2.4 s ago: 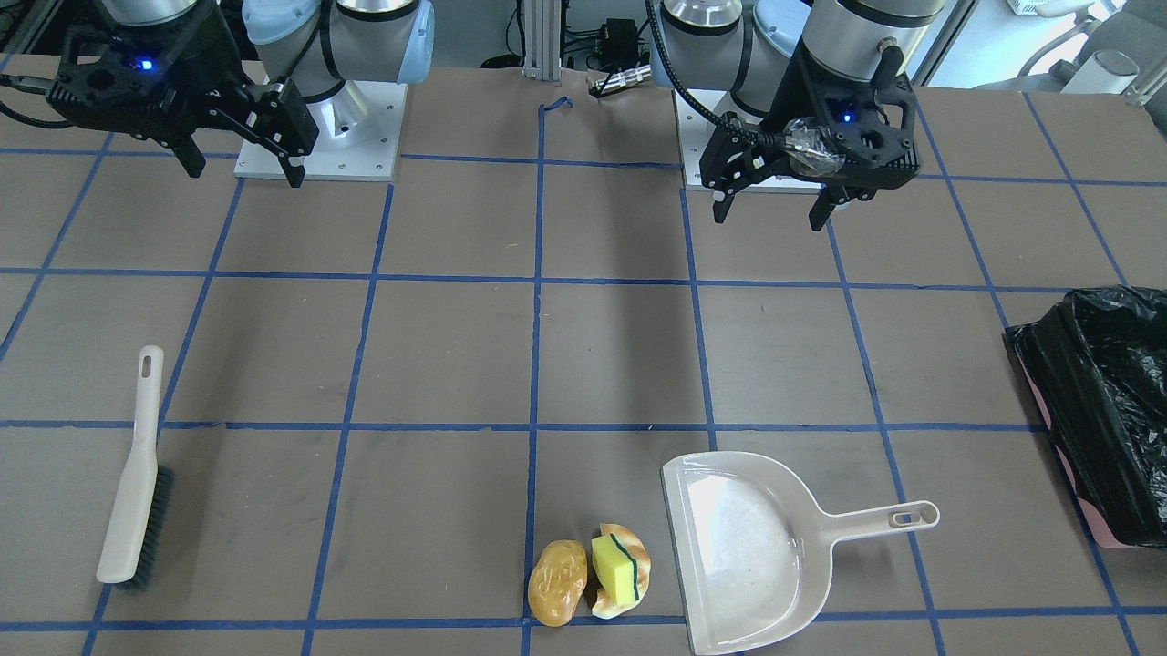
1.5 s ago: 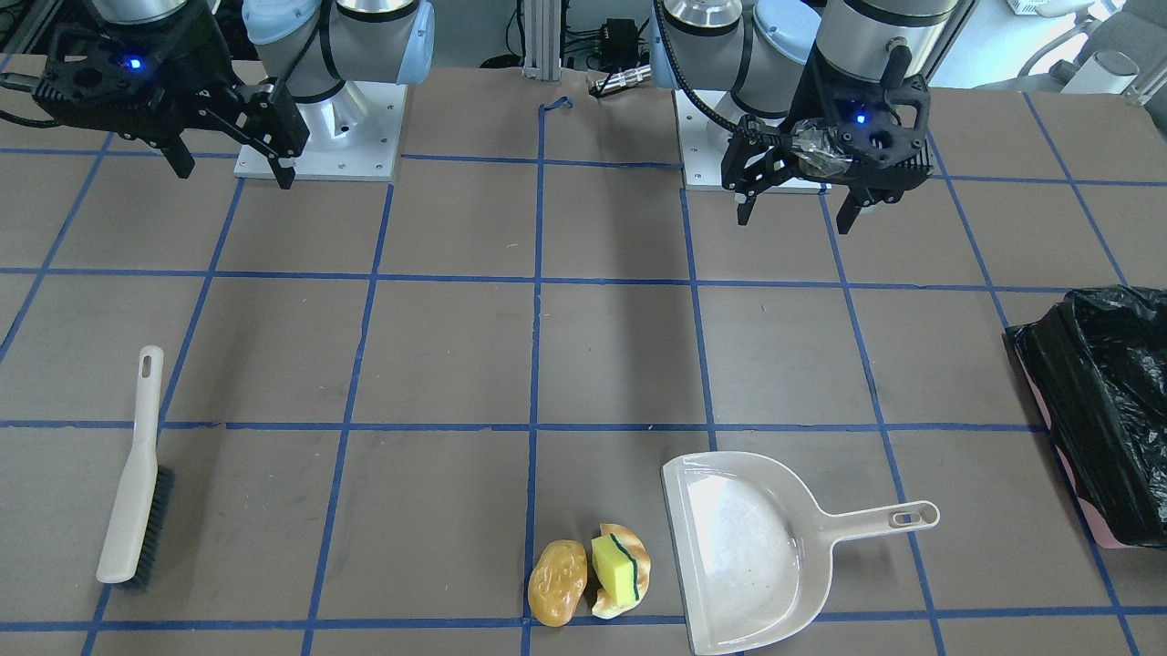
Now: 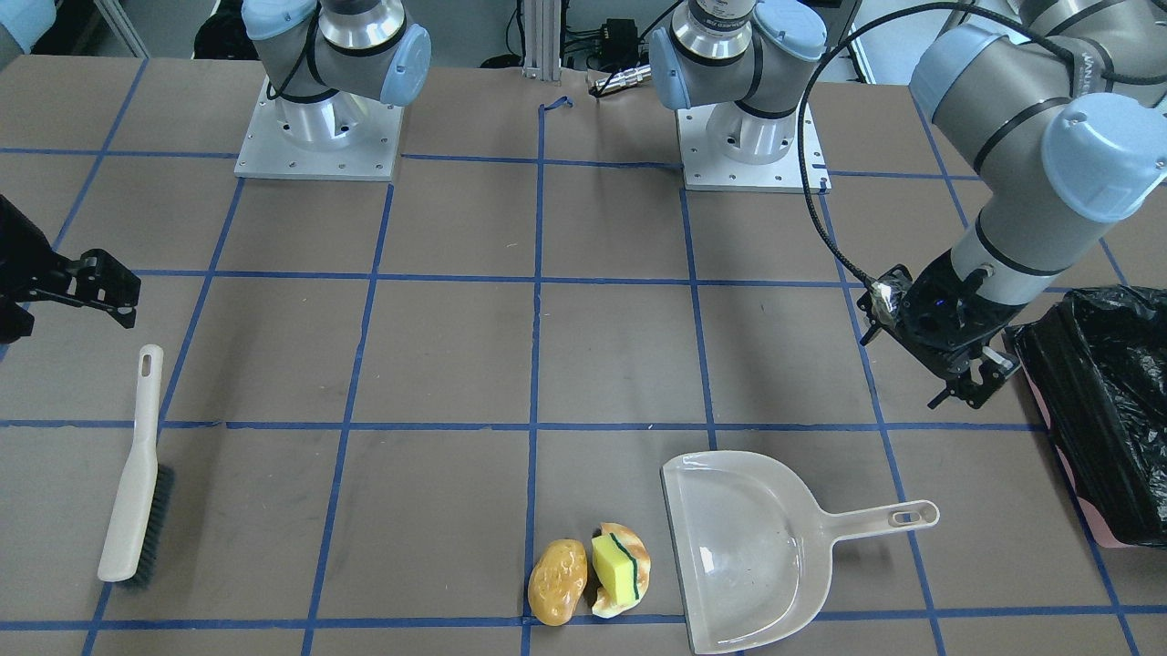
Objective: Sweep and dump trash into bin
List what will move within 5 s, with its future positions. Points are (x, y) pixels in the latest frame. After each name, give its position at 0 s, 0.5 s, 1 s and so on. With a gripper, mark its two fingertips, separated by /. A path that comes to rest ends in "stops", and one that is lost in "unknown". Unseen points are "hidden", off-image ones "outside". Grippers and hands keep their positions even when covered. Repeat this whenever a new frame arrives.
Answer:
white hand brush: (137, 483) (137, 483) (137, 483) (137, 483) (130, 491) (124, 499) (117, 508) (211, 514) (315, 521) (388, 521) (448, 518)
robot's left gripper: (926, 401)/(864, 344) (916, 463)/(883, 393) (909, 519)/(881, 445) (892, 541)/(867, 466) (885, 550)/(862, 475) (888, 552)/(865, 478) (884, 553)/(861, 480) (876, 547)/(856, 480) (867, 534)/(856, 494) stops
robot's right gripper: (131, 322)/(35, 328) (165, 377)/(81, 387) (176, 395)/(100, 405) (183, 390)/(112, 398) (173, 395)/(127, 401) (153, 402)/(133, 404) (147, 417)/(125, 419) (233, 432)/(212, 433) (332, 432)/(311, 432) (430, 430)/(410, 430) (487, 421)/(467, 421)

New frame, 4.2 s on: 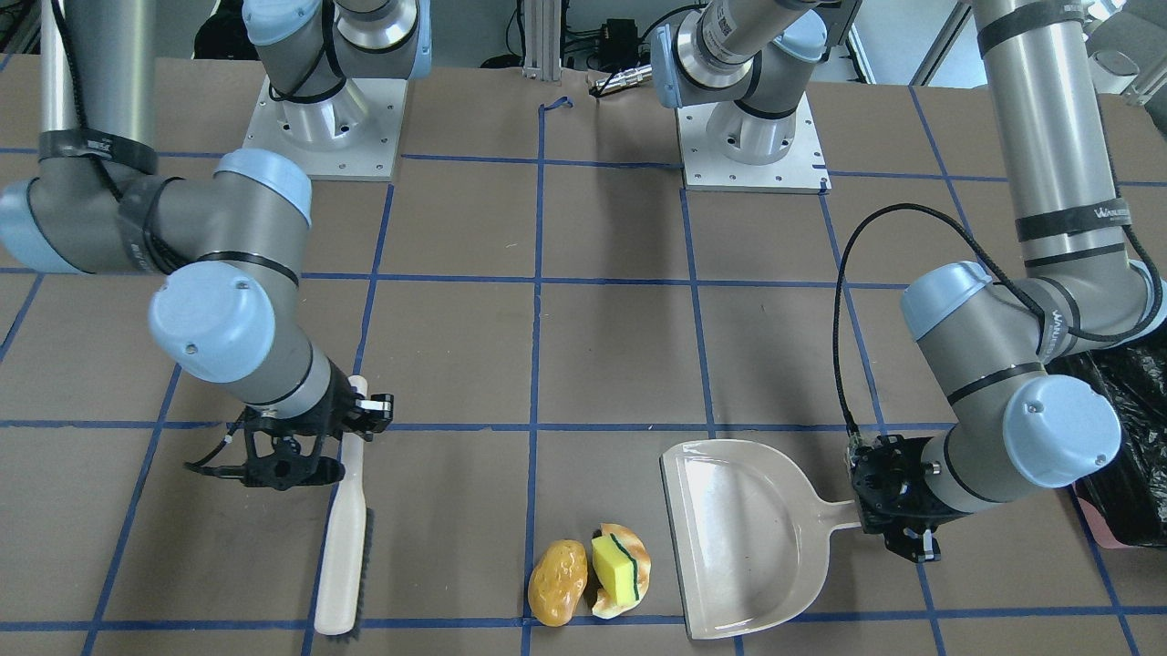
white hand brush: (346, 523) (406, 520) (466, 517) (514, 516) (559, 510) (621, 494) (684, 479) (679, 468) (668, 458) (660, 500) (652, 544)
orange-brown potato: (558, 581) (558, 581) (558, 581) (565, 581) (593, 586) (645, 598) (697, 609) stops
yellow-green sponge: (615, 569) (615, 569) (615, 569) (615, 569) (636, 569) (684, 569) (732, 569) (740, 567) stops
curved bread piece: (625, 570) (625, 570) (625, 570) (625, 570) (644, 569) (689, 567) (734, 565) (741, 563) stops
robot's right gripper: (363, 432)/(343, 433) (453, 428)/(433, 428) (497, 422)/(478, 422) (535, 434)/(516, 433) (580, 432)/(561, 430) (653, 427)/(634, 424) (708, 404)/(689, 401) (727, 391)/(708, 388) (694, 375)/(674, 372) (655, 432)/(635, 430) (660, 474)/(640, 473)

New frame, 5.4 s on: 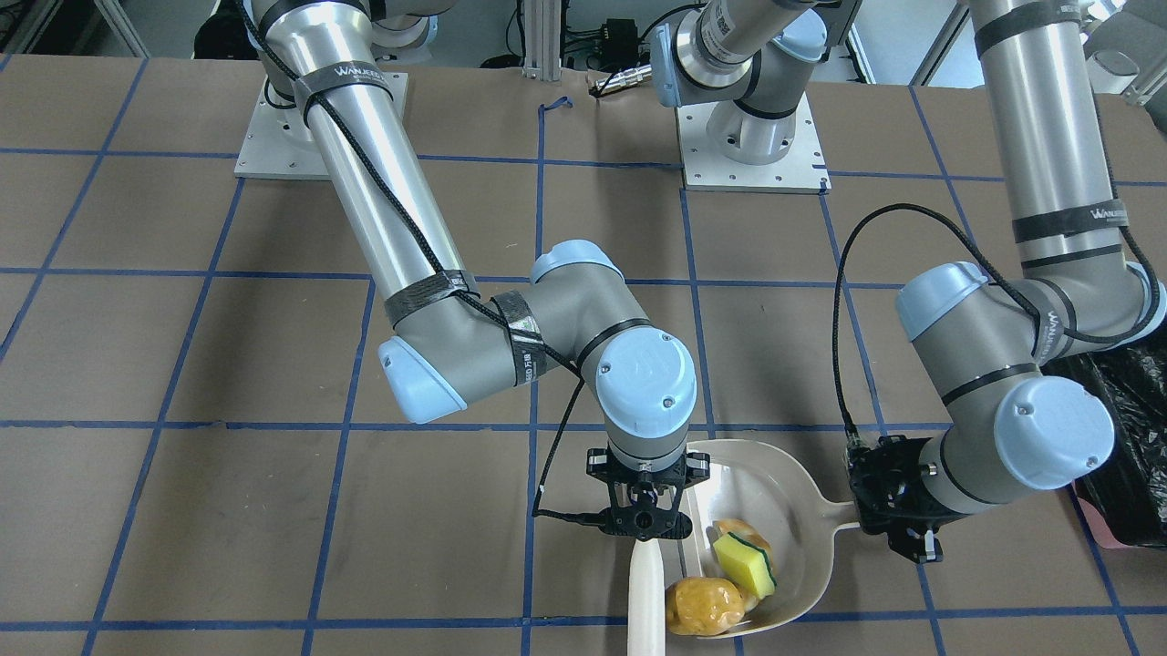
white hand brush: (645, 579) (665, 563) (656, 551) (642, 541) (571, 524) (411, 499) (251, 474) (146, 463) (140, 478) (134, 494) (132, 501)
white dustpan: (766, 536) (764, 534) (769, 535) (774, 537) (818, 533) (923, 522) (1027, 512) (1094, 505) hidden hidden hidden
orange-brown potato: (704, 605) (719, 602) (732, 599) (745, 597) (803, 592) (927, 583) (1052, 574) (1132, 569) hidden hidden hidden
yellow-green sponge: (744, 565) (749, 565) (761, 564) (774, 562) (829, 554) (947, 536) (1064, 518) (1140, 507) hidden hidden hidden
curved bread piece: (744, 561) (746, 563) (755, 561) (765, 559) (816, 551) (927, 534) (1039, 517) (1111, 507) hidden hidden hidden
robot's left gripper: (871, 527)/(864, 501) (869, 526)/(862, 500) (870, 526)/(863, 500) (873, 528)/(866, 502) (892, 529)/(883, 503) (963, 515)/(949, 489) (1085, 487)/(1066, 460) outside outside outside outside
robot's right gripper: (660, 484)/(640, 483) (674, 473)/(654, 471) (705, 443)/(686, 442) (708, 432)/(688, 431) (605, 424)/(584, 420) (416, 380)/(395, 377) (251, 370)/(229, 369) (168, 374)/(146, 374) (163, 397)/(142, 396) (169, 420)/(149, 419) (169, 423)/(139, 423)

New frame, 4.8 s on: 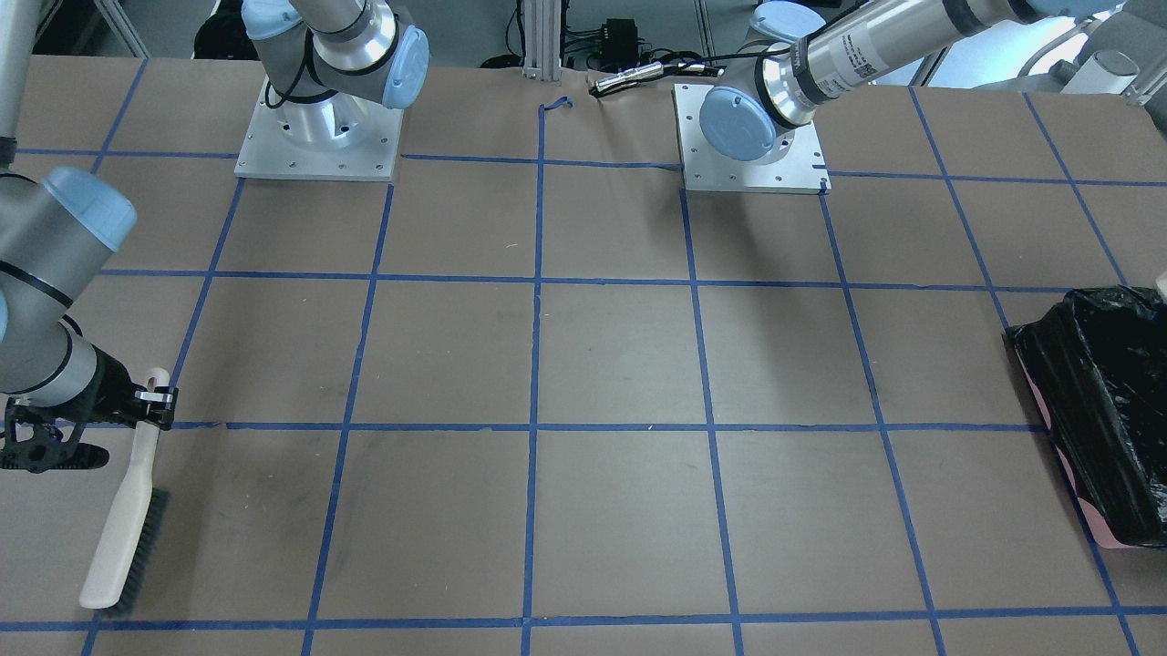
white dustpan: hidden hidden hidden hidden hidden hidden (1059, 477) (994, 485) (891, 497) (787, 509) (767, 511)
robot's left gripper: outside outside outside outside outside outside outside (1078, 518)/(1070, 486) (948, 527)/(945, 498) (885, 530)/(883, 503) (870, 532)/(868, 505)
robot's right gripper: (168, 423)/(147, 423) (172, 422)/(98, 421) (140, 374)/(55, 372) (140, 319)/(49, 308) (211, 299)/(114, 293) (249, 264)/(148, 262) (298, 253)/(200, 257) stops

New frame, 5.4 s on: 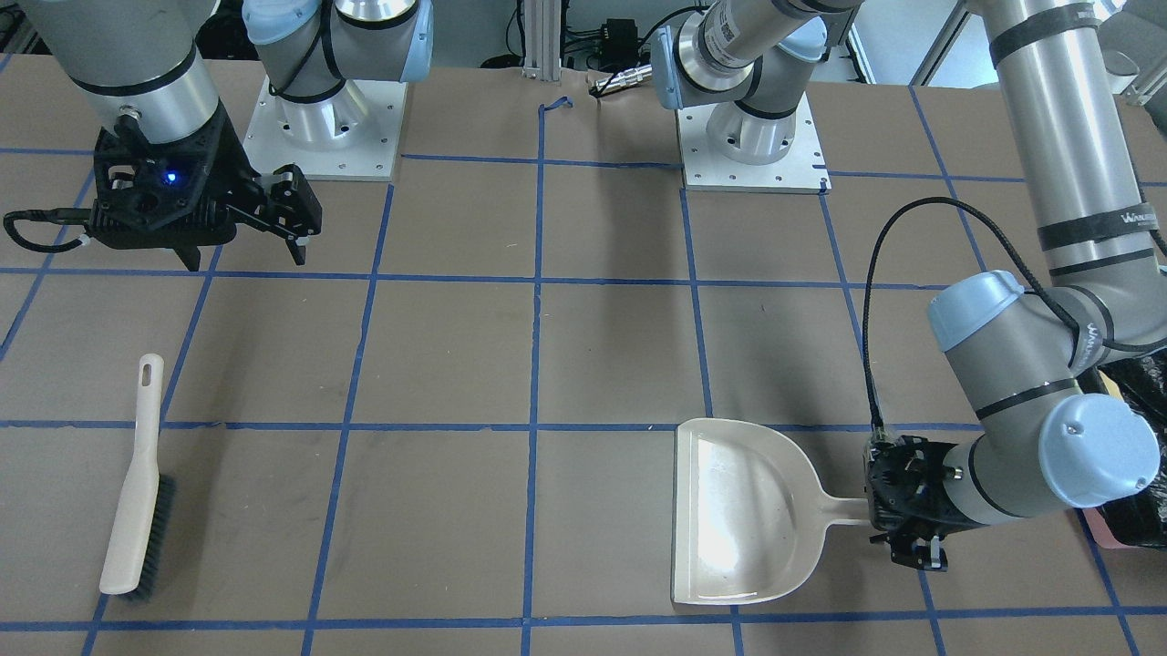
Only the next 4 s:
robot's left gripper: (873, 536)/(869, 494) (917, 528)/(896, 448) (914, 431)/(873, 350) (887, 317)/(822, 250) (854, 249)/(773, 204) (857, 237)/(768, 218) (834, 237)/(744, 223) stops
robot's right gripper: (301, 260)/(204, 265) (301, 260)/(205, 265) (299, 259)/(201, 264) (299, 259)/(202, 262) (300, 253)/(202, 257) (311, 233)/(214, 239) stops

